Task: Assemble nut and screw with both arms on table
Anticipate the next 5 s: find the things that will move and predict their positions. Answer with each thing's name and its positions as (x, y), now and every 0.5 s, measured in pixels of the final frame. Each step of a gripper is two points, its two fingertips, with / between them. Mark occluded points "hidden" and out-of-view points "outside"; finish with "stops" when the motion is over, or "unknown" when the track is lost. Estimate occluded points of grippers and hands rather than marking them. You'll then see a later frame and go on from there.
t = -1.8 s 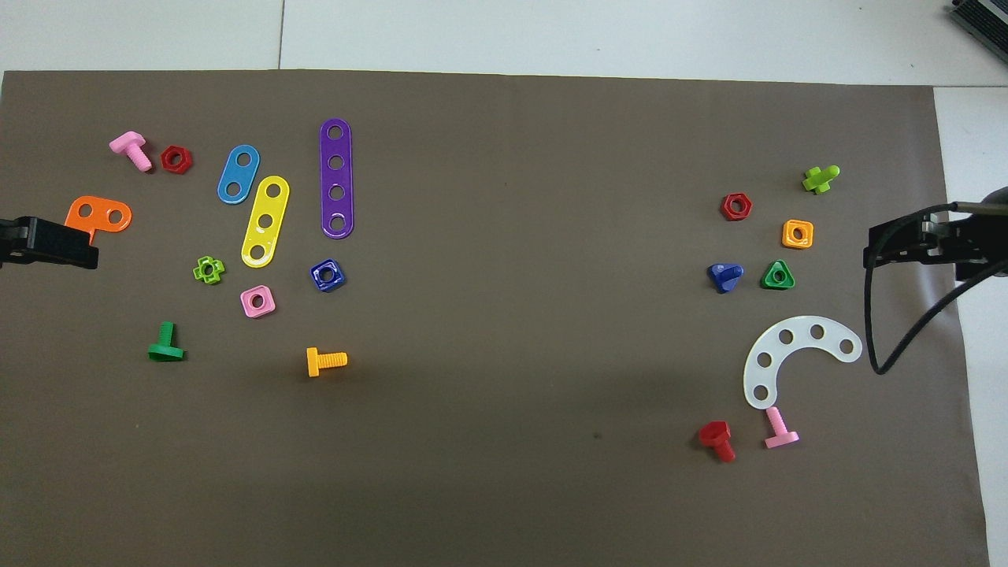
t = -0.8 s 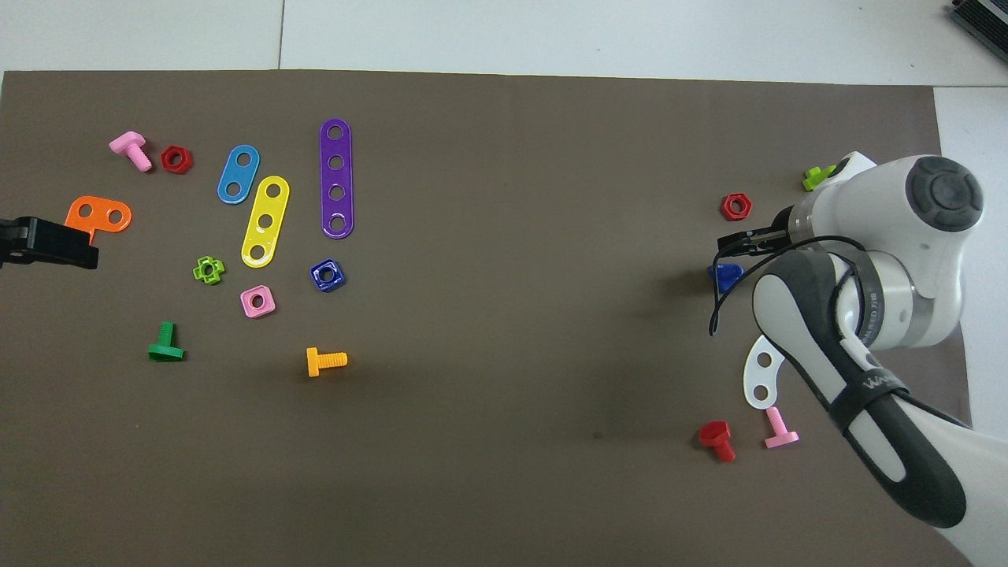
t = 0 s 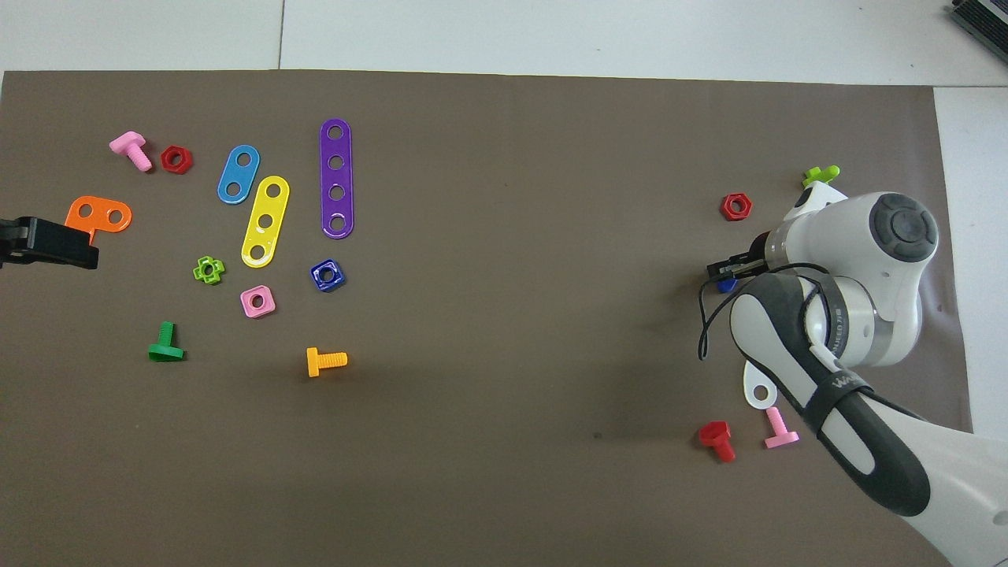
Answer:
blue triangular-head screw: (725, 277) (725, 277) (726, 272) (688, 250) (586, 233) hidden hidden (477, 266) stops
robot's left gripper: (84, 256)/outside (84, 256)/outside (84, 256)/outside (84, 256)/outside (84, 256)/outside (84, 256)/outside (84, 256)/outside (87, 256)/outside (90, 258)/outside (111, 266)/(24, 265) (213, 259)/(137, 261)
robot's right gripper: (747, 264)/(714, 273) (737, 267)/(719, 273) (735, 262)/(725, 265) (684, 215)/(672, 216) (552, 238)/(540, 236) (487, 257)/(476, 255) (485, 261)/(472, 259) (515, 249)/(461, 238) (666, 195)/(601, 173) (832, 239)/(755, 223) (941, 273)/(863, 263)

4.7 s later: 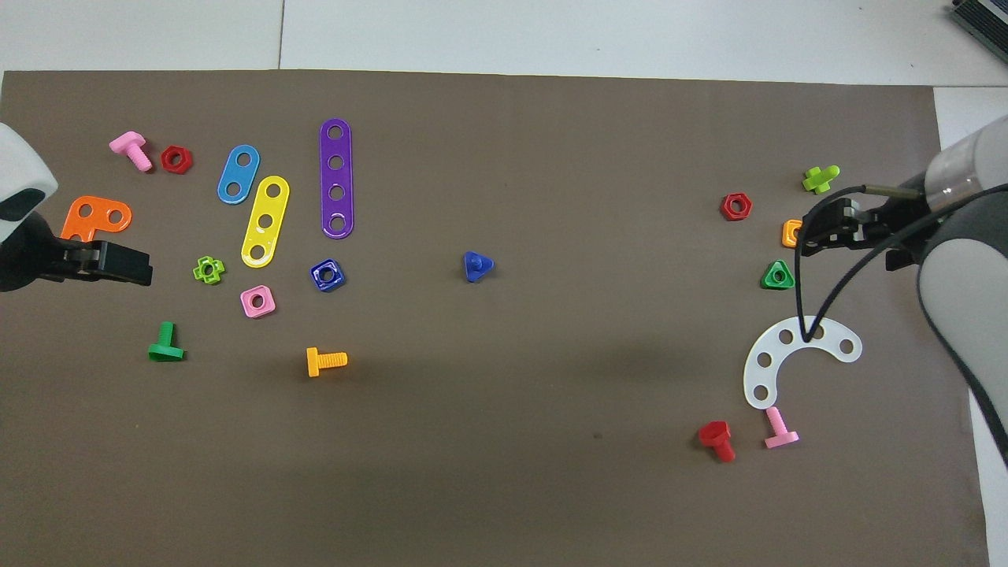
blue square nut: (328, 276) (328, 276) (328, 276) (328, 276) (328, 276) (328, 276) (327, 272) (326, 266) (380, 246) (454, 243) (474, 258)
robot's left gripper: (144, 273)/(60, 270) (253, 245)/(184, 253) (292, 233)/(241, 258) (346, 248)/(306, 271) (340, 254)/(303, 276) (340, 262)/(307, 281) (337, 266)/(313, 280) (340, 238)/(315, 251) (413, 224)/(386, 232) (461, 238)/(433, 243) (481, 249)/(453, 253)
robot's right gripper: (888, 260)/(809, 248) (961, 268)/(880, 257) (976, 260)/(891, 250) (979, 258)/(892, 255) (975, 257)/(889, 253) (974, 259)/(889, 254) (973, 260)/(888, 255) (972, 263)/(888, 259) (974, 271)/(890, 266) (962, 270)/(878, 267) (962, 270)/(878, 267)

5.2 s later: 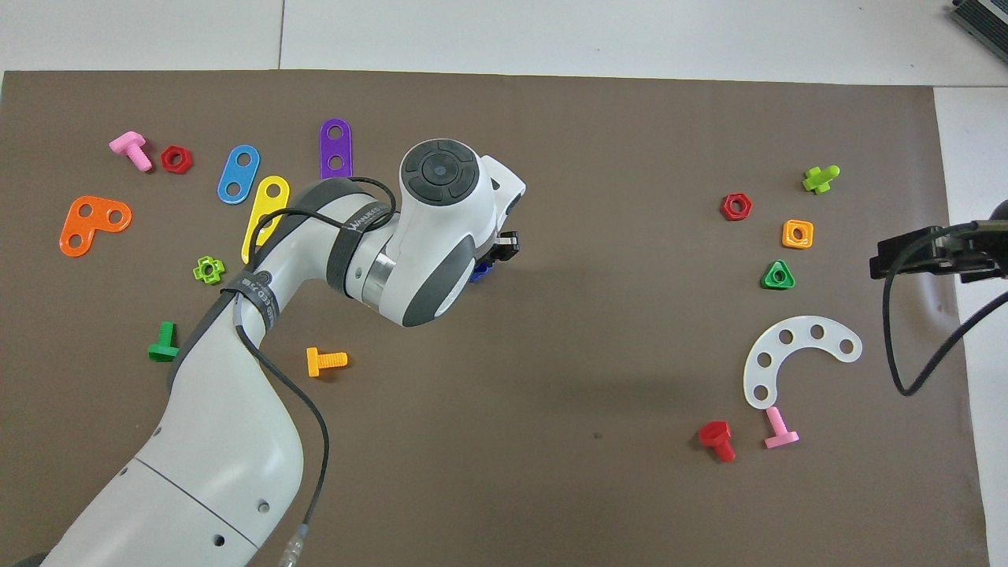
robot's left gripper: (486, 256)/(458, 259) (489, 250)/(460, 253) (489, 252)/(461, 255) (488, 258)/(461, 261) (491, 259)/(463, 262) (497, 254)/(450, 260) (408, 202)/(354, 212) (233, 196)/(169, 199) (157, 214)/(76, 217) (151, 246)/(65, 248) (153, 225)/(67, 226)

